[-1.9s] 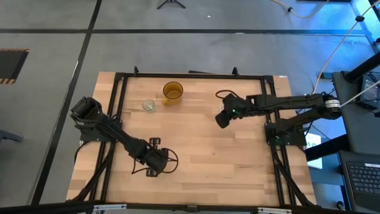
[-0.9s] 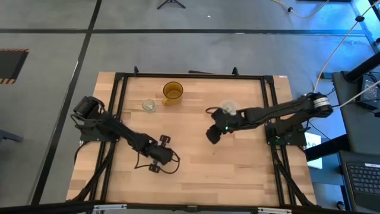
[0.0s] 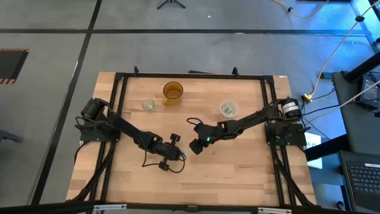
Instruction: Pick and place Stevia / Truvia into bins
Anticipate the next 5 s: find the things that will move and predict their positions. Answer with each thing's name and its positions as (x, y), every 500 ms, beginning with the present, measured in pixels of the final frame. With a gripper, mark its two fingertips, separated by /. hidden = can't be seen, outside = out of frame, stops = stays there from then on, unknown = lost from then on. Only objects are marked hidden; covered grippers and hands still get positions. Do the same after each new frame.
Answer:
green and white sweetener packet: (182, 153) (185, 151) (185, 151) (185, 151) (185, 152) (185, 152) hidden hidden (186, 154) (189, 141) (211, 114)
robot's left gripper: (179, 154)/(179, 154) (182, 153)/(182, 153) (182, 153)/(182, 153) (183, 153)/(183, 153) (185, 151)/(185, 151) (187, 152)/(187, 152) (187, 153)/(187, 153) (187, 153)/(187, 153) (187, 150)/(186, 152) (178, 138)/(178, 141) (175, 128)/(175, 131)
robot's right gripper: (190, 147)/(192, 146) (188, 149)/(191, 146) (188, 151)/(192, 147) (187, 152)/(192, 149) (187, 153)/(191, 150) (187, 153)/(191, 151) (190, 156)/(193, 155) (191, 156)/(192, 155) (191, 155)/(191, 155) (189, 148)/(189, 148) (211, 112)/(211, 112)

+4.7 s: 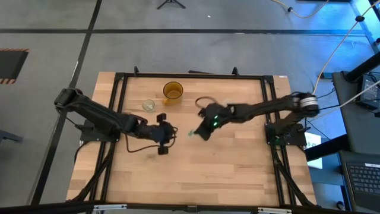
green and white sweetener packet: (192, 133) (224, 101) hidden hidden hidden (227, 111) stops
robot's left gripper: (177, 134)/(177, 137) (173, 123)/(174, 126) (163, 115)/(164, 118) (158, 117)/(158, 119) (153, 113)/(154, 115) (149, 110)/(150, 112) (140, 104)/(141, 106) (139, 104)/(139, 106) (144, 109)/(145, 111) (144, 109)/(144, 110) (147, 113)/(147, 114)
robot's right gripper: (193, 135)/(193, 135) (225, 102)/(225, 102) (230, 110)/(230, 110) (229, 111)/(229, 111) (228, 110)/(231, 109) (233, 101)/(237, 99) (237, 104)/(241, 101) (232, 108)/(235, 104) (221, 117)/(222, 113) (237, 112)/(237, 108) (241, 122)/(240, 117)

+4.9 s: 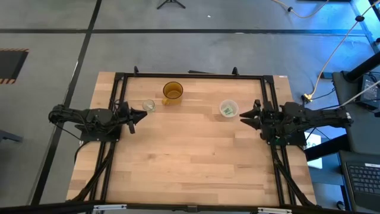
robot's left gripper: (147, 112)/(147, 114) (146, 110)/(147, 112) (143, 103)/(144, 104) stops
robot's right gripper: (240, 119)/(239, 115) (240, 117)/(240, 113) (247, 102)/(248, 98) (244, 104)/(245, 100) (241, 105)/(242, 101) stops

